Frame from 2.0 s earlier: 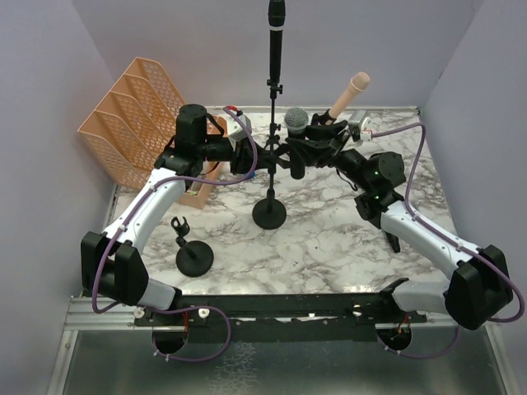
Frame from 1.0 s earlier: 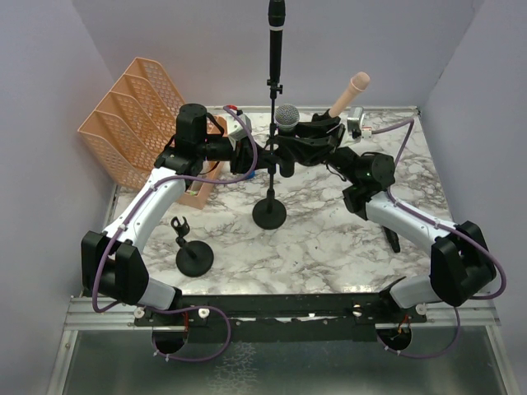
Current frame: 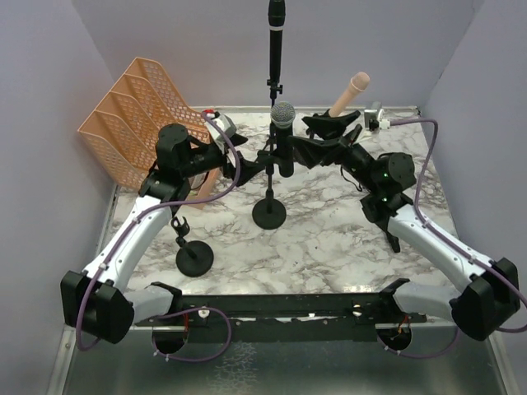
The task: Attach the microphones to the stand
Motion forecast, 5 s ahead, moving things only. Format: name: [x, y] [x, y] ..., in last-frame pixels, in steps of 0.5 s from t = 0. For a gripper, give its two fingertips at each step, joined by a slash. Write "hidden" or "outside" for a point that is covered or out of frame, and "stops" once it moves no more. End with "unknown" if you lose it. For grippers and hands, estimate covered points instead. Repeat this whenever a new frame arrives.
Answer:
microphone with silver mesh head: [284, 139] [284, 139] [284, 139] [284, 139] [278, 119] [271, 105] stops
taller black round-base stand: [269, 193] [269, 193] [269, 193] [269, 193] [265, 174] [259, 163] stops
short black round-base stand with clip: [192, 249] [192, 249] [192, 249] [192, 249] [192, 249] [192, 249] [192, 249] [192, 249] [193, 248] [217, 240] [277, 217]
robot's left gripper: [249, 140]/[265, 165] [221, 146]/[246, 161] [206, 157]/[233, 168] [200, 158]/[229, 168] [194, 167]/[224, 174] [181, 183]/[213, 184] [164, 177]/[197, 172] [144, 171]/[177, 161] [141, 170]/[174, 159] [143, 169]/[176, 159] [160, 166]/[191, 158]
robot's right gripper: [289, 135]/[303, 118] [310, 165]/[330, 160] [288, 222]/[303, 229] [266, 228]/[274, 235] [267, 204]/[275, 211] [263, 191]/[272, 198] [231, 219]/[246, 211] [188, 252]/[199, 231] [175, 255]/[181, 243] [203, 234]/[207, 229] [275, 201]/[281, 200]

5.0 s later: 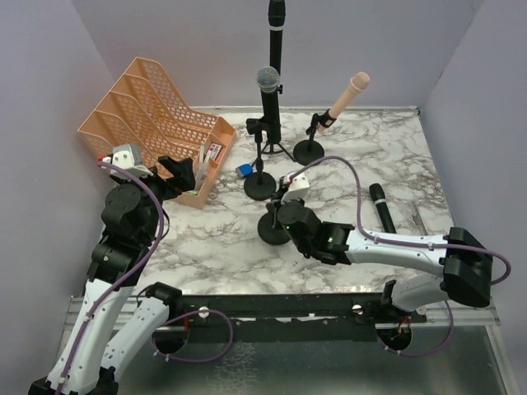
short black round-base stand with clip: [275, 217] [310, 219] [313, 219] [316, 216] stops
black microphone with white ring: [385, 217] [385, 217] [385, 217] [385, 217] [382, 217] [376, 218] [371, 218] [366, 212] [371, 190] [377, 178] [379, 172]
robot's left gripper: [159, 166]/[190, 158] [172, 166]/[203, 161] [178, 168]/[208, 164] [192, 171]/[220, 170] [216, 176]/[240, 180] [230, 182]/[252, 189] [254, 193]/[275, 204] [275, 199]/[293, 214] [299, 204]/[316, 223] [314, 193]/[326, 211] [322, 198]/[327, 204]
robot's right gripper: [271, 202]/[277, 201] [311, 200]/[319, 204] [303, 201]/[326, 212] [308, 186]/[333, 195] [339, 165]/[364, 177] [366, 195]/[390, 206] [363, 203]/[380, 212] [364, 202]/[371, 205] [372, 178]/[380, 182] [374, 165]/[381, 168] [375, 160]/[382, 162]

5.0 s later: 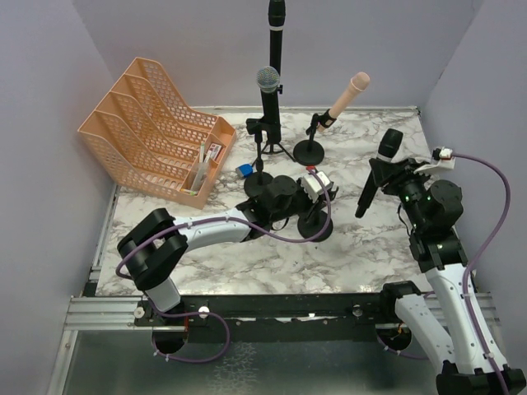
short black round-base stand with clip: [317, 215] [313, 222] [309, 228] stops
black microphone with white ring: [379, 172] [367, 161] [354, 160] [345, 167] [339, 174] [333, 182] [334, 181] [335, 180] [342, 182] [339, 181] [333, 182]
robot's left gripper: [322, 198]/[326, 204] [323, 205]/[324, 207] [315, 216]/[316, 219] stops
robot's right gripper: [375, 160]/[382, 161] [364, 145]/[371, 143] [347, 155]/[352, 151] [329, 160]/[332, 155] [324, 167]/[328, 162] [326, 177]/[330, 170] [330, 179]/[335, 172] [326, 175]/[331, 170] [338, 177]/[343, 174] [336, 175]/[340, 172] [324, 181]/[329, 177]

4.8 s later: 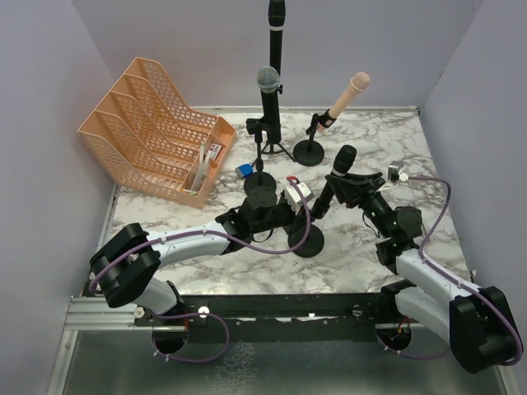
short black round-base stand with clip: [308, 230] [308, 230] [308, 230] [308, 230] [308, 230] [309, 229] [305, 205] [308, 185] [311, 173] stops
black microphone with white ring: [334, 180] [330, 184] [326, 188] [324, 193] [322, 194] [322, 192] [319, 166] [320, 146] [320, 134] stops
robot's left gripper: [312, 214]/[314, 216] [312, 214]/[313, 216] [311, 213]/[313, 216] [312, 214]/[313, 216] [311, 212]/[313, 215] [312, 210]/[314, 212] [308, 191]/[310, 193] [312, 166]/[314, 168] [309, 153]/[319, 158] [299, 148]/[325, 160] [283, 174]/[311, 181]
robot's right gripper: [326, 179]/[331, 176] [322, 181]/[327, 178] [320, 184]/[325, 181] [318, 190]/[324, 186] [314, 187]/[321, 183] [308, 201]/[326, 191] [334, 195]/[354, 187] [351, 190]/[371, 188] [350, 190]/[369, 191] [351, 188]/[372, 190] [366, 189]/[388, 197]

